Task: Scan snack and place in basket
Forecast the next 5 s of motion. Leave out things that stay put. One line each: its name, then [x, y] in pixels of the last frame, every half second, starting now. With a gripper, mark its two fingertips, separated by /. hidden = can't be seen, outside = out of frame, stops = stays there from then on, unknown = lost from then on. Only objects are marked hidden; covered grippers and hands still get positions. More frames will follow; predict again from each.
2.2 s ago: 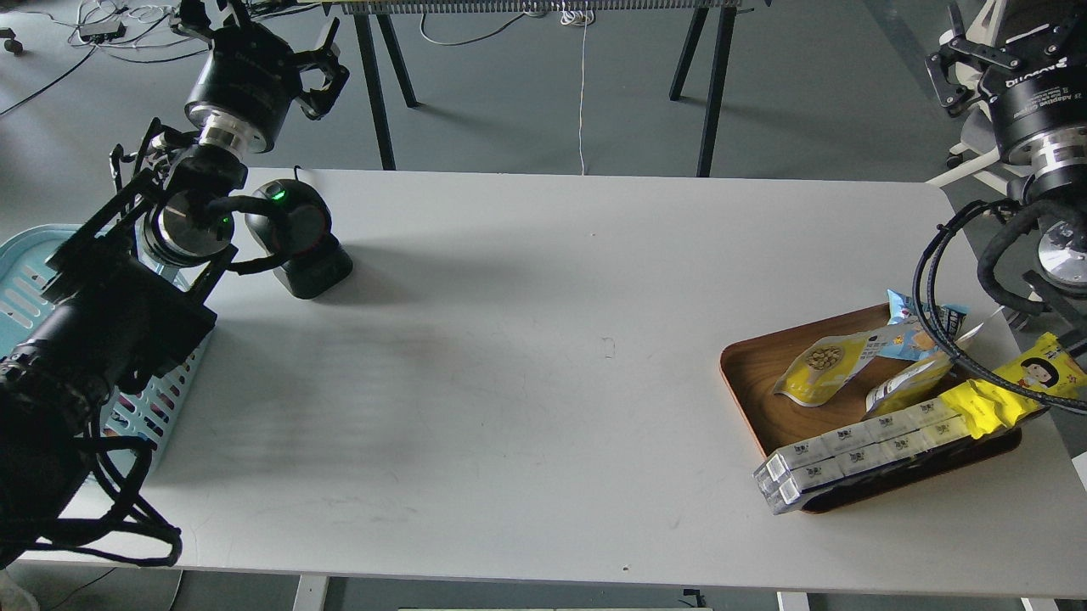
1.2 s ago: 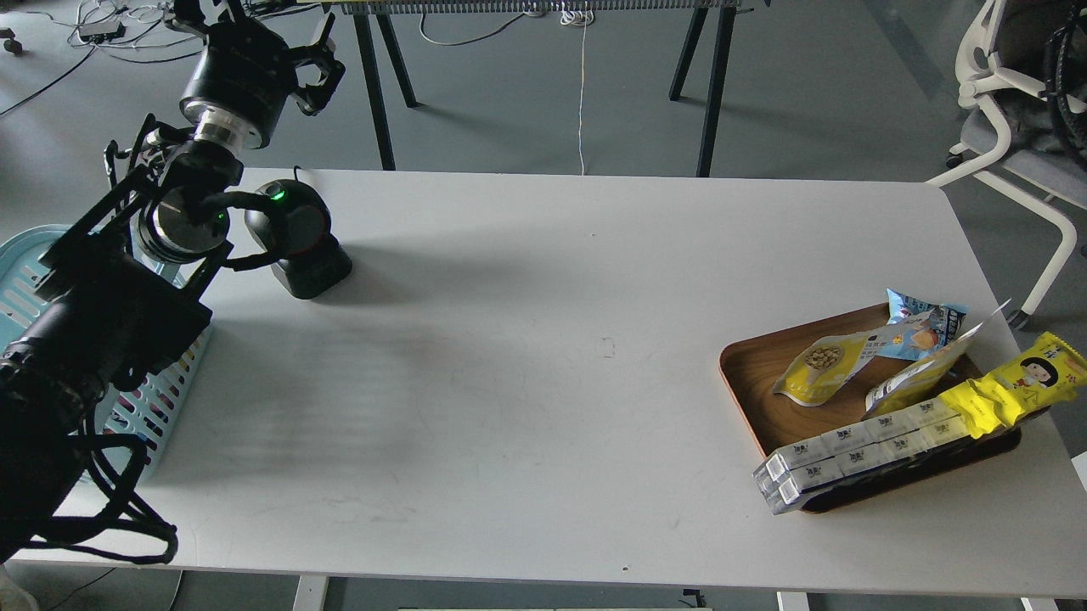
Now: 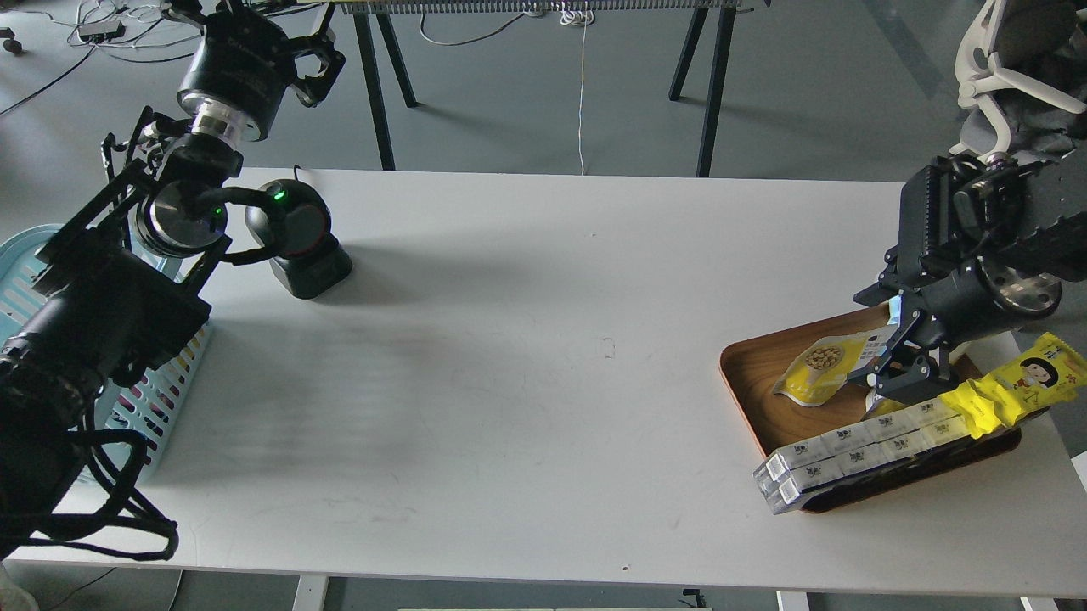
yellow and white snack pouch: [836, 363] [835, 364] [827, 359] [767, 320] [620, 315] [539, 336] [525, 335] [532, 346] [535, 355] [536, 359] [537, 363]
robot's left gripper: outside/[345, 28] outside/[346, 33] outside/[345, 34] outside/[344, 32] outside/[344, 29] outside/[342, 29] outside/[341, 28] outside/[341, 29] outside/[342, 29] outside/[328, 15] outside
robot's right gripper: [855, 381]/[861, 323] [872, 365]/[876, 338] [869, 348]/[869, 348] [809, 290]/[809, 290] [627, 296]/[627, 296] [556, 316]/[556, 316] [560, 313]/[560, 313] [564, 322]/[565, 319] [564, 334]/[567, 314] [507, 295]/[532, 223] [652, 0]/outside

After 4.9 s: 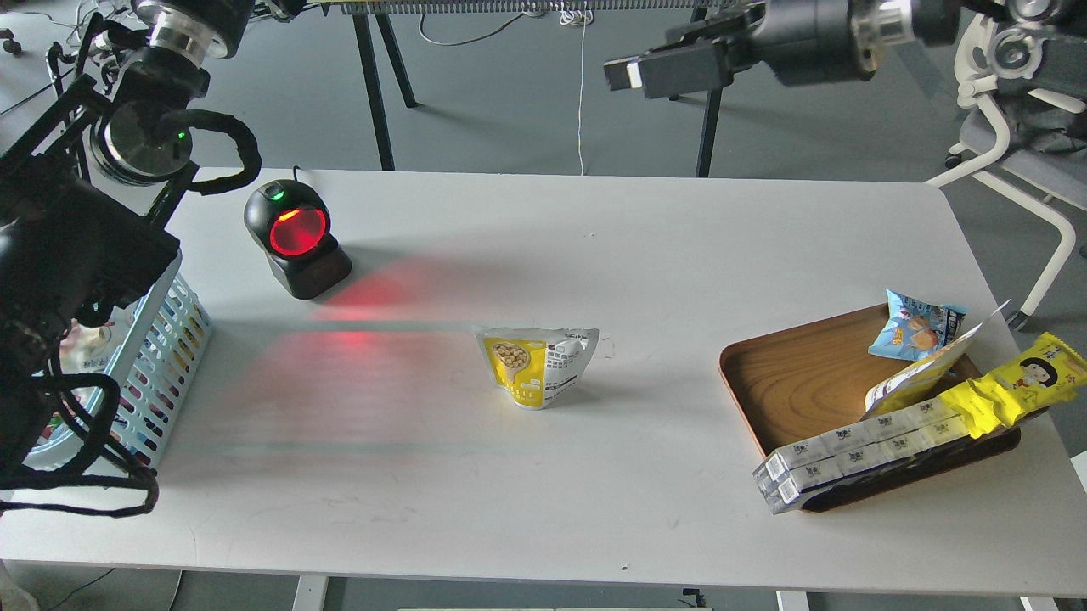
yellow and white snack pouch: [537, 363] [537, 363] [537, 363] [537, 363] [537, 363] [538, 363] [542, 362] [532, 322] [415, 244] [372, 244] [369, 266]
robot's left gripper: outside outside outside/[546, 4] [608, 266]/[573, 189] [575, 374]/[566, 309] [547, 348]/[544, 334] [536, 340]/[536, 340] [527, 287]/[527, 287] [391, 202]/[391, 202] [330, 207]/[330, 207] [340, 228]/[340, 228]
robot's right gripper: [622, 68]/[679, 45] outside outside outside/[1020, 62] outside/[982, 107] outside/[988, 102] outside/[1013, 94] outside/[1044, 81] outside/[1043, 75] outside/[1049, 72] outside/[1067, 64]

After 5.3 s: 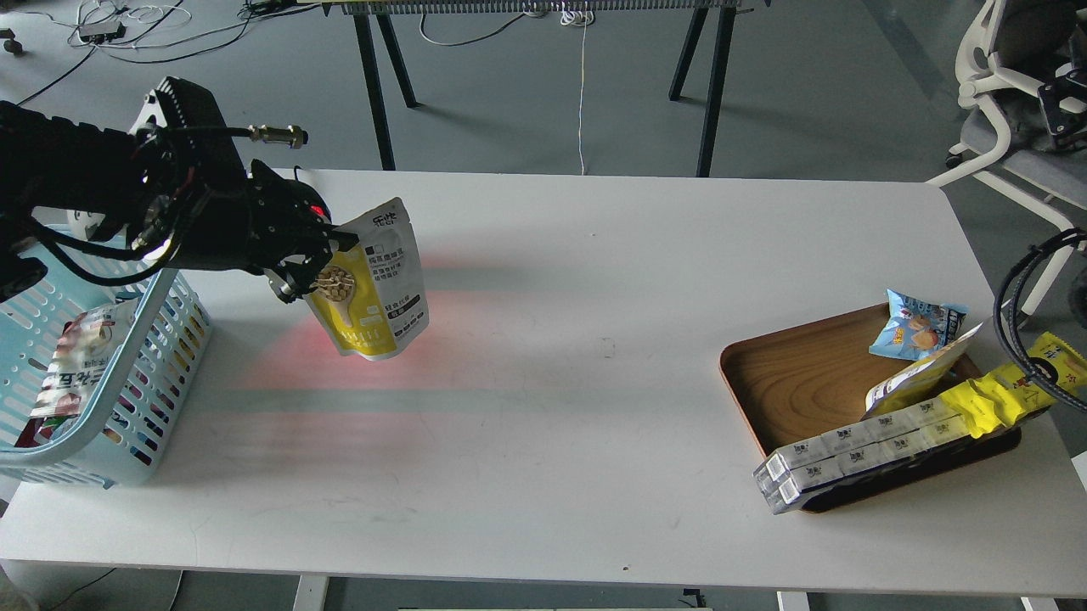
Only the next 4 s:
yellow and white snack pouch: [367, 280] [323, 259] [157, 235] [12, 307] [23, 393] stops
robot's left gripper: [348, 243]/[348, 243] [341, 240]/[341, 240] [128, 177]/[128, 177] outside outside outside outside outside outside
robot's right gripper: outside/[1069, 60] outside/[1067, 59] outside/[1055, 60] outside/[1046, 54] outside/[1044, 51] outside outside outside/[949, 8] outside/[927, 13]

